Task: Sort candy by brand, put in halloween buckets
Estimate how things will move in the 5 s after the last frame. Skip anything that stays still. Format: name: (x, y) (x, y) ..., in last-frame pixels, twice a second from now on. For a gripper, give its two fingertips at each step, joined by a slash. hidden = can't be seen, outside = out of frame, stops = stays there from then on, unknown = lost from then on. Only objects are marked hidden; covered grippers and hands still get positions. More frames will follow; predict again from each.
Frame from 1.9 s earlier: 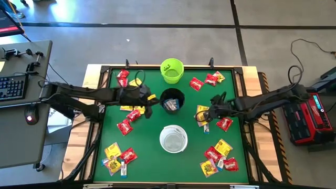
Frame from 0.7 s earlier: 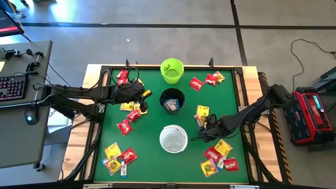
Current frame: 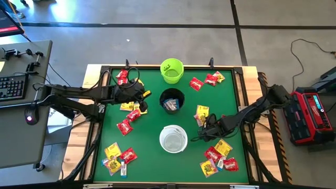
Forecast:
white and blue candy bar: hidden hidden hidden (184, 109) (179, 103) (174, 99) (173, 101) (172, 103) stops
robot's left gripper: (152, 93)/(152, 93) (150, 94)/(150, 94) (151, 98)/(151, 98) (151, 99)/(151, 99) (151, 99)/(151, 99) (151, 100)/(151, 100) (145, 107)/(145, 107) (125, 127)/(125, 127) (107, 150)/(107, 150) (101, 167)/(101, 167) (102, 168)/(102, 173)
robot's right gripper: (206, 134)/(209, 133) (207, 135)/(207, 135) (205, 133)/(205, 133) (192, 117)/(192, 117) (177, 101)/(177, 101) (175, 100)/(175, 100) (168, 97)/(169, 95) (167, 96)/(167, 96) (174, 95)/(174, 95) stops

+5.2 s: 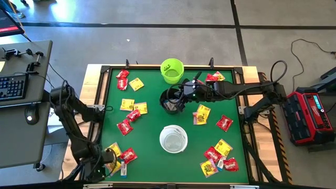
yellow candy packet: (112, 151) (113, 151) (113, 151) (115, 149) (117, 147) stops
robot's left gripper: (102, 165)/(102, 172) (103, 159)/(104, 167) (105, 157)/(106, 165) (114, 152)/(115, 160) (105, 152)/(105, 160) (106, 154)/(106, 162) (105, 155)/(105, 160) (101, 157)/(101, 160) (99, 159)/(99, 159) (108, 155)/(109, 159) (110, 153)/(112, 159)

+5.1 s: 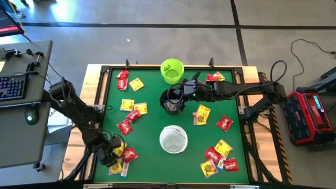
white and blue candy bar: hidden hidden (104, 160) hidden hidden hidden hidden hidden hidden hidden (170, 103)
robot's left gripper: (111, 152)/(113, 158) (112, 152)/(114, 158) (112, 153)/(113, 155) (112, 153)/(112, 153) (110, 152)/(110, 152) (119, 145)/(119, 145) (142, 122)/(142, 122) (157, 94)/(157, 94) (170, 89)/(170, 89) (171, 95)/(171, 95) (171, 98)/(171, 98)
robot's right gripper: (175, 92)/(175, 92) (175, 92)/(175, 92) (175, 92)/(175, 92) (175, 92)/(175, 92) (175, 92)/(175, 92) (176, 93)/(176, 93) (174, 98)/(174, 98) (172, 100)/(172, 100) (175, 99)/(175, 99) (188, 93)/(188, 93) (185, 96)/(185, 96)

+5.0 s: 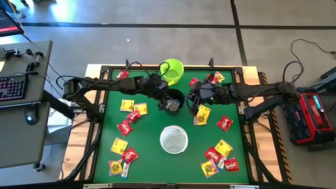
robot's left gripper: (171, 98)/(171, 98) (171, 96)/(171, 96) (168, 95)/(168, 95) (174, 97)/(174, 97) (175, 98)/(175, 100) (176, 94)/(176, 95) (179, 97)/(179, 97) (181, 100)/(181, 100) (179, 106)/(179, 106) stops
robot's right gripper: (185, 96)/(185, 96) (183, 92)/(183, 92) (182, 99)/(182, 99) (186, 97)/(186, 97) (188, 98)/(188, 98) (188, 100)/(188, 100) (190, 109)/(190, 109) (201, 128)/(201, 128) (216, 149)/(217, 149) (220, 150)/(220, 150) (221, 147)/(221, 147)

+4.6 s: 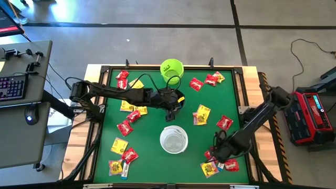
white and blue candy bar: (221, 163) (221, 163) (221, 163) (221, 163) (221, 165) (221, 165) (219, 168) stops
robot's right gripper: (221, 148)/(221, 148) (222, 147)/(222, 147) (226, 147)/(226, 146) (222, 156)/(224, 152) (223, 160)/(224, 156) (223, 159)/(223, 159) (220, 159)/(220, 159) (217, 162)/(219, 158) stops

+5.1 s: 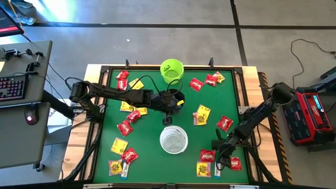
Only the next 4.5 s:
white and blue candy bar: (217, 170) (217, 170) (216, 171) (216, 171) (216, 171) (217, 171) (220, 170) (219, 161) (210, 143) (198, 123)
robot's left gripper: (178, 110)/(178, 110) (178, 110)/(178, 110) (178, 110)/(178, 110) (178, 110)/(178, 110) (177, 108)/(177, 108) (177, 108)/(177, 108) (177, 108)/(177, 108) (178, 102)/(178, 102) (180, 99)/(180, 99) (180, 99)/(180, 99)
robot's right gripper: (218, 162)/(218, 160) (218, 161)/(218, 161) (217, 164)/(217, 164) (213, 166)/(221, 165) (213, 167)/(222, 167) (216, 166)/(219, 166) (218, 165)/(221, 165) (217, 159)/(220, 158) (202, 135)/(204, 133) (196, 119)/(197, 118)

